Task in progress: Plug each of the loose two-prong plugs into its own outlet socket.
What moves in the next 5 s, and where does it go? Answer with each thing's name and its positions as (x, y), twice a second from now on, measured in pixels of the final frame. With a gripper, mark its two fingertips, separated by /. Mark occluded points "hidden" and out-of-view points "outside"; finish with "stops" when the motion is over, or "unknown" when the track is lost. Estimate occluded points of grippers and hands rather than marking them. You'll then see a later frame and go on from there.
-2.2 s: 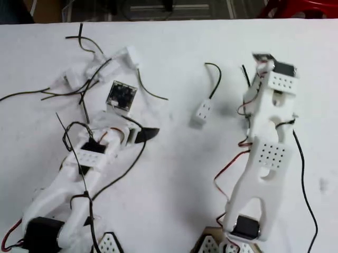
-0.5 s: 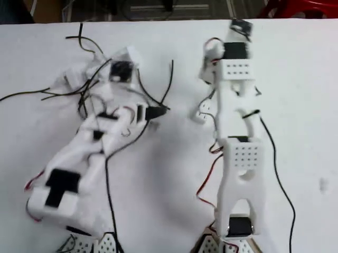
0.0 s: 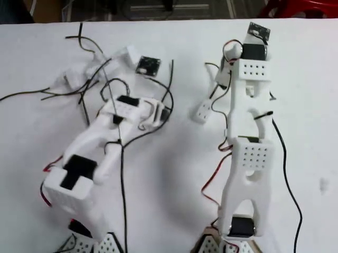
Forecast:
white two-prong plug with black cord: (155, 117) (155, 117) (158, 114) hidden (146, 63) (136, 76) (130, 88) (140, 98) (133, 96) (125, 95) (122, 94)
left gripper: (146, 114)/(168, 116) (151, 115)/(160, 120) (154, 110)/(163, 114) (160, 90)/(171, 94) (149, 70)/(162, 69) (129, 74)/(145, 72) (123, 87)/(142, 87) (134, 96)/(150, 97) (128, 95)/(141, 94) (123, 94)/(132, 91) (120, 94)/(126, 89)
right gripper: (227, 91)/(276, 99) (229, 92)/(279, 100) (230, 93)/(280, 101) (236, 97)/(286, 106) (234, 101)/(284, 108) (222, 108)/(268, 111) (209, 116)/(244, 115) (204, 120)/(228, 118) (182, 117)/(201, 114) (160, 115)/(175, 110) (145, 110)/(156, 104)

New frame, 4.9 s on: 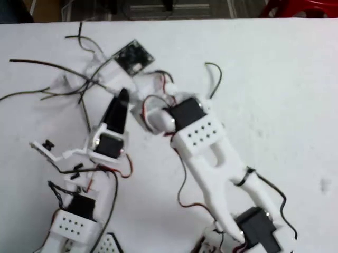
white two-prong plug with black cord: (119, 93) (134, 96) (136, 94) (143, 96) hidden hidden hidden hidden hidden hidden hidden
left gripper: (119, 93)/(125, 89) (124, 95)/(130, 91) (126, 96)/(133, 92) (134, 100)/(141, 96) (137, 101)/(146, 99) (140, 102)/(152, 102) (170, 112)/(181, 116) (200, 116)/(209, 121) (199, 114)/(208, 119) (198, 111)/(207, 117) (197, 109)/(206, 116)
right gripper: (143, 113)/(153, 107) (156, 99)/(166, 94) (157, 99)/(168, 93) (161, 99)/(172, 94) (211, 115)/(222, 114) (261, 132)/(271, 134) (269, 167)/(276, 170) (268, 180)/(275, 184) stops

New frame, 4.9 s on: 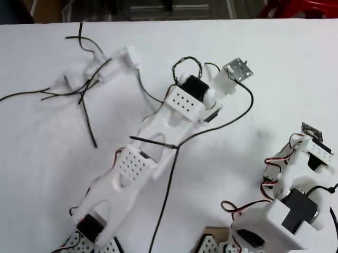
left gripper: (198, 110)/(206, 116) (196, 108)/(205, 114) (195, 108)/(204, 113) (196, 109)/(206, 113) (197, 110)/(207, 114) (200, 111)/(209, 116) (204, 112)/(213, 118) (204, 113)/(213, 118) (203, 113)/(213, 119) (202, 110)/(211, 116) (201, 109)/(211, 114)

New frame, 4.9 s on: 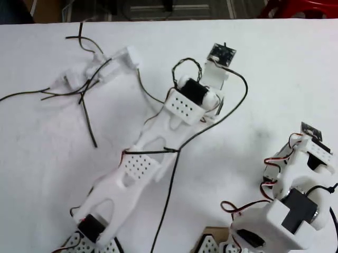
white two-prong plug with black cord: hidden hidden hidden hidden hidden hidden (217, 111) (204, 104) (182, 93) (158, 82) (130, 74)
left gripper: (201, 108)/(210, 113) (204, 111)/(213, 116) (202, 111)/(212, 116) (202, 113)/(212, 118) (202, 115)/(211, 120) (202, 115)/(212, 121) (203, 116)/(212, 121) (191, 111)/(201, 116) (171, 102)/(182, 106) (148, 92)/(160, 95) (117, 83)/(133, 85)

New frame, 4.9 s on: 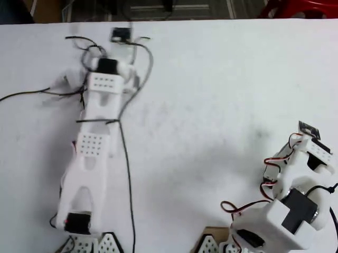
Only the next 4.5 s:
white two-prong plug with black cord: (130, 74) hidden (97, 79) stops
left gripper: (121, 84)/(133, 85) (100, 81)/(135, 84) (66, 29)/(115, 21) (8, 87)/(68, 75) (19, 173)/(82, 174) (54, 149)/(82, 149) (70, 144)/(79, 143) (77, 164)/(87, 164) (81, 172)/(90, 172) (81, 172)/(90, 172)
right gripper: (268, 180)/(275, 183) (268, 180)/(275, 183) (268, 180)/(275, 183) (267, 180)/(274, 183) (249, 172)/(257, 175) (221, 169)/(229, 169) (211, 178)/(219, 176) (216, 180)/(224, 178) (227, 181)/(235, 180) (232, 181)/(240, 181)

